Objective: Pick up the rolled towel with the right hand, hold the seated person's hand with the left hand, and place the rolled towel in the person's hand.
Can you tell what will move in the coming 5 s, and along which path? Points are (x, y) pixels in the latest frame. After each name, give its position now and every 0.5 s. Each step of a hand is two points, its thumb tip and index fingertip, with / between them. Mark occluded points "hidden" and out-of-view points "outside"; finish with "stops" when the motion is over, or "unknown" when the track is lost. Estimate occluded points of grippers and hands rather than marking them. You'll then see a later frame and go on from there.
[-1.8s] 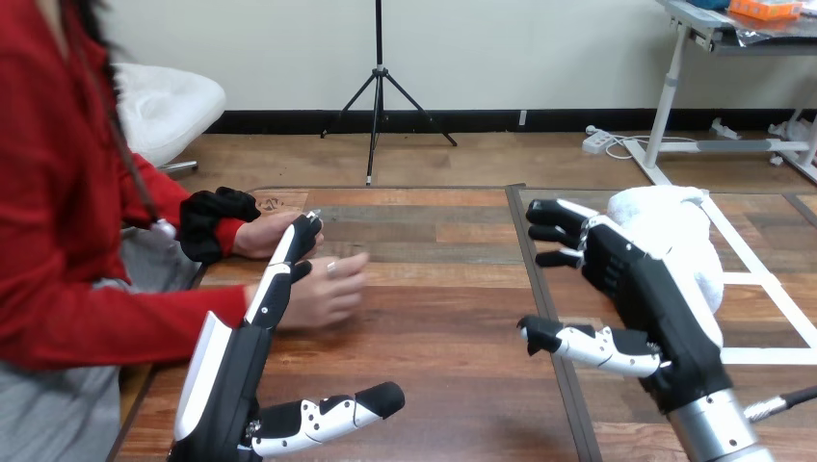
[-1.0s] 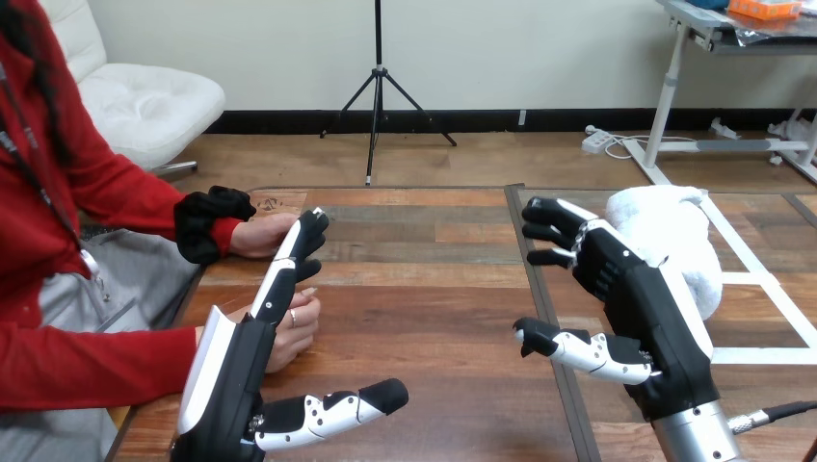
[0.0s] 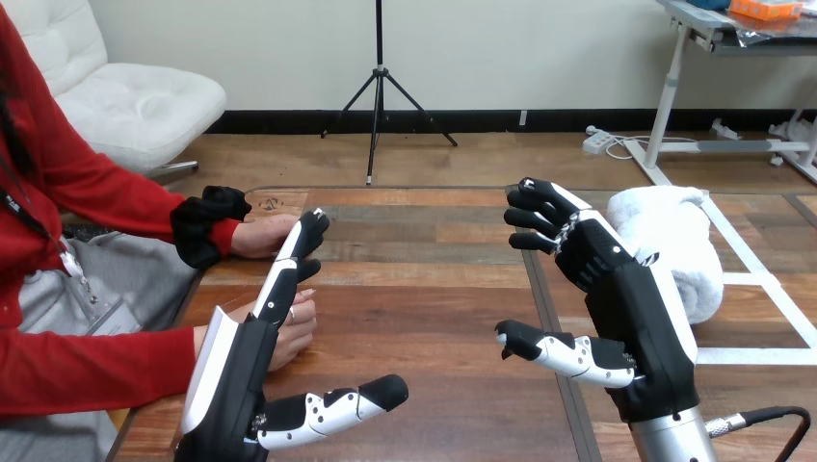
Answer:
right robot hand: (497, 329)/(521, 182) (492, 332)/(518, 181) (486, 333)/(514, 182) (488, 332)/(515, 182) (488, 331)/(516, 181) (484, 324)/(514, 181) (487, 305)/(520, 178) (500, 273)/(541, 170) (522, 230)/(573, 130) (533, 202)/(592, 107) (545, 178)/(615, 89)
human hand (with black scrunchie) on the left: (308, 221)/(313, 237) (309, 222)/(313, 239) (311, 223)/(314, 239) (233, 281)/(262, 276) (177, 319)/(223, 306) (169, 318)/(209, 313) (191, 297)/(218, 294) (243, 254)/(257, 248) (237, 258)/(253, 253) (232, 263)/(248, 255) (221, 255)/(238, 246)
human hand (with ring) on the right: (313, 291)/(315, 305) (311, 291)/(314, 305) (311, 292)/(314, 305) (315, 295)/(316, 307) (319, 299)/(319, 311) (322, 306)/(320, 317) (314, 302)/(313, 314) (291, 282)/(296, 297) (273, 278)/(280, 290) (268, 275)/(269, 292) (254, 266)/(259, 275)

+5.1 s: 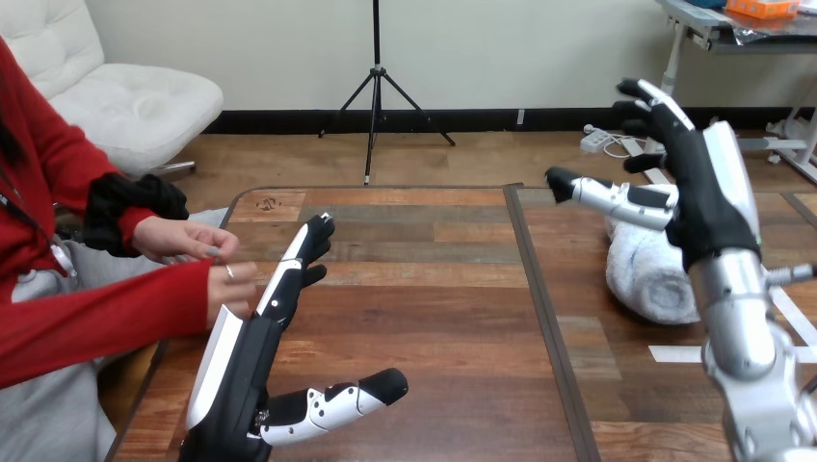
left robot hand: (405, 380)/(329, 214) (403, 383)/(329, 218) (404, 385)/(329, 221) (405, 389)/(329, 224) (405, 394)/(329, 229) (405, 398)/(329, 234) (411, 406)/(338, 239) (411, 415)/(341, 243) (412, 427)/(343, 250) (413, 438)/(346, 258) (412, 448)/(347, 265)
right robot hand: (548, 174)/(619, 86) (566, 154)/(637, 78) (583, 154)/(657, 92) (597, 165)/(671, 116) (604, 190)/(676, 154) (613, 214)/(687, 184) (615, 227)/(696, 193) (619, 222)/(706, 186) (620, 210)/(706, 181) (620, 198)/(706, 176) (620, 183)/(704, 170)
human hand (with black scrunchie) on the left: (218, 253)/(236, 244) (207, 246)/(225, 236) (245, 226)/(259, 223) (277, 214)/(289, 217) (300, 216)/(311, 221) (318, 226)/(323, 226) (319, 232)/(322, 228) stops
human hand (with ring) on the right: (250, 264)/(257, 271) (248, 259)/(254, 265) (266, 275)/(273, 285) (279, 290)/(287, 302) (283, 302)/(294, 314) (287, 309)/(297, 322) (290, 309)/(300, 322) stops

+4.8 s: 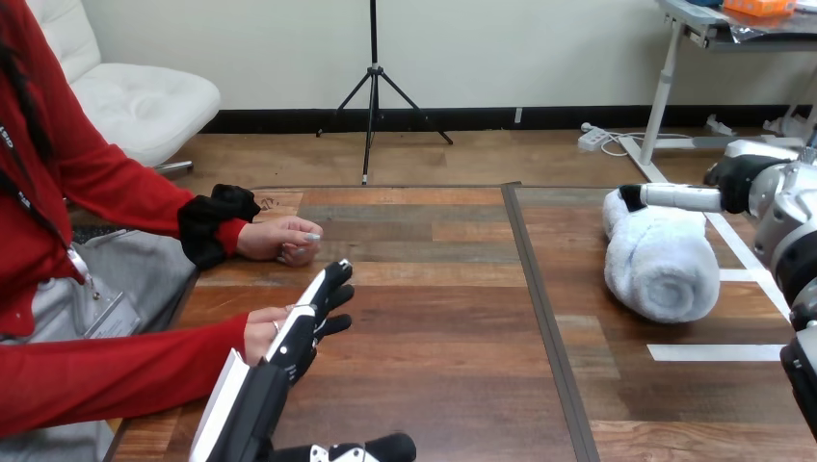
left robot hand: (414, 445)/(347, 263) (410, 451)/(347, 268) (412, 451)/(348, 265) (415, 457)/(353, 268) (416, 460)/(356, 272) (418, 460)/(358, 275) (420, 460)/(361, 277) (419, 460)/(363, 278) (417, 460)/(362, 275) (422, 460)/(369, 279) (425, 460)/(374, 283)
right robot hand: (620, 190)/(706, 172) (619, 171)/(701, 166) (622, 155)/(700, 162) (623, 146)/(699, 161) (622, 143)/(704, 157) (622, 152)/(709, 161) (622, 163)/(712, 167) (618, 197)/(710, 198) (606, 226)/(698, 222) (595, 243)/(687, 235) (588, 254)/(681, 241)

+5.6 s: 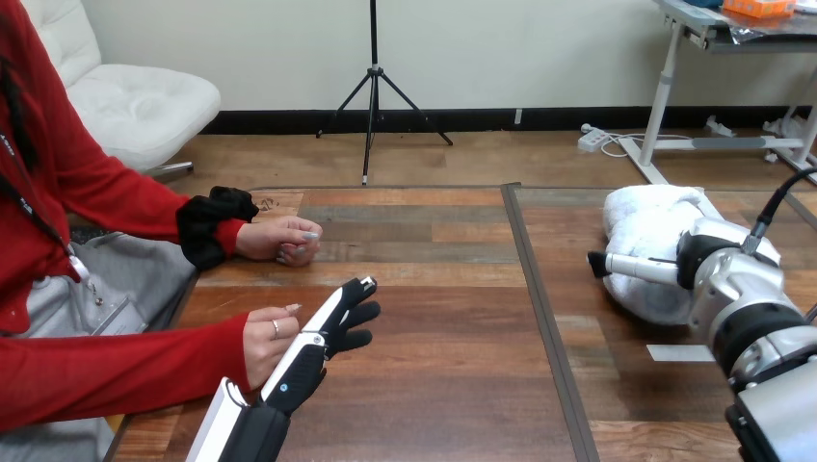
rolled white towel: (660, 254) (652, 253) (645, 253) (638, 252) (632, 249) (628, 248) (614, 248) (596, 248) (585, 247) (576, 246) (569, 247)
left robot hand: (425, 460)/(374, 281) (423, 460)/(371, 281) (420, 460)/(369, 281) (417, 460)/(367, 278) (417, 460)/(370, 279) (412, 460)/(368, 273) (409, 460)/(368, 266) (407, 460)/(368, 262) (407, 460)/(369, 257) (407, 460)/(371, 251) (407, 460)/(372, 250)
right robot hand: (588, 258)/(682, 241) (596, 256)/(679, 243) (604, 254)/(675, 245) (604, 267)/(663, 247) (599, 272)/(652, 240) (593, 271)/(645, 237) (582, 270)/(630, 236) (566, 273)/(609, 240) (554, 277)/(595, 244) (545, 282)/(585, 246) (546, 288)/(581, 249)

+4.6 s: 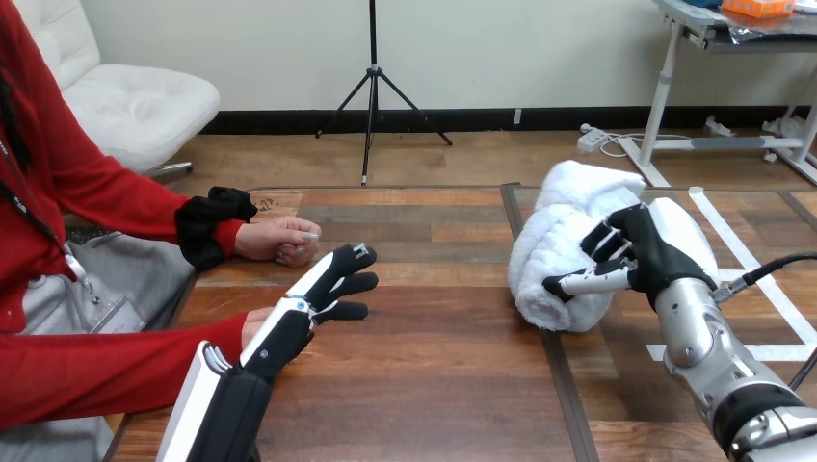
rolled white towel: (574, 246) (567, 247) (561, 249) (557, 255) (552, 263) (541, 278) (529, 288) (523, 294) (518, 299) stops
right robot hand: (544, 283)/(583, 246) (547, 290)/(581, 249) (550, 296)/(578, 252) (556, 306)/(577, 257) (563, 317)/(575, 264) (568, 335)/(567, 276) (573, 349)/(559, 287) (578, 346)/(553, 289) (579, 343)/(549, 286) (586, 328)/(554, 271) (588, 304)/(560, 238)

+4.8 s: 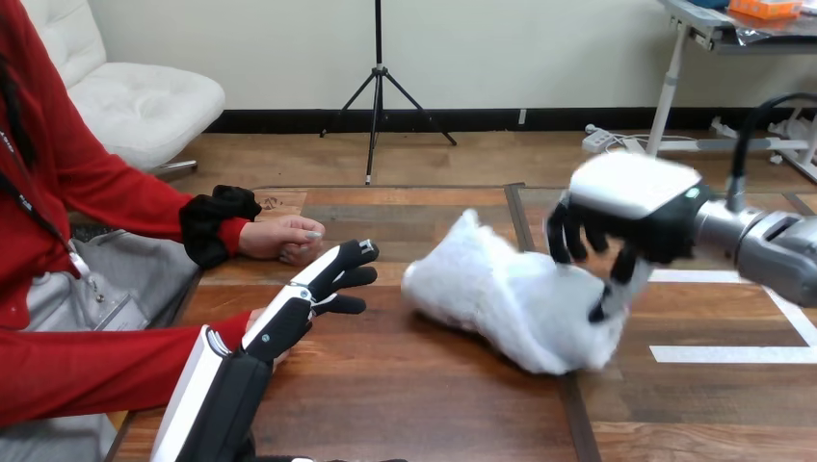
left robot hand: (407, 460)/(374, 246) (413, 460)/(379, 245) (419, 460)/(383, 244) (425, 460)/(387, 241) (429, 460)/(387, 234) (436, 459)/(391, 232) (444, 460)/(398, 229) (449, 457)/(401, 222) (453, 458)/(403, 221) (452, 460)/(403, 226) (448, 460)/(401, 236)
right robot hand: (591, 318)/(558, 259) (582, 284)/(564, 207) (574, 250)/(571, 154) (566, 224)/(576, 115) (557, 223)/(575, 123) (531, 218)/(558, 127) (489, 229)/(524, 144) (454, 257)/(496, 182) (439, 281)/(483, 214) (439, 289)/(486, 226) (440, 302)/(487, 236)

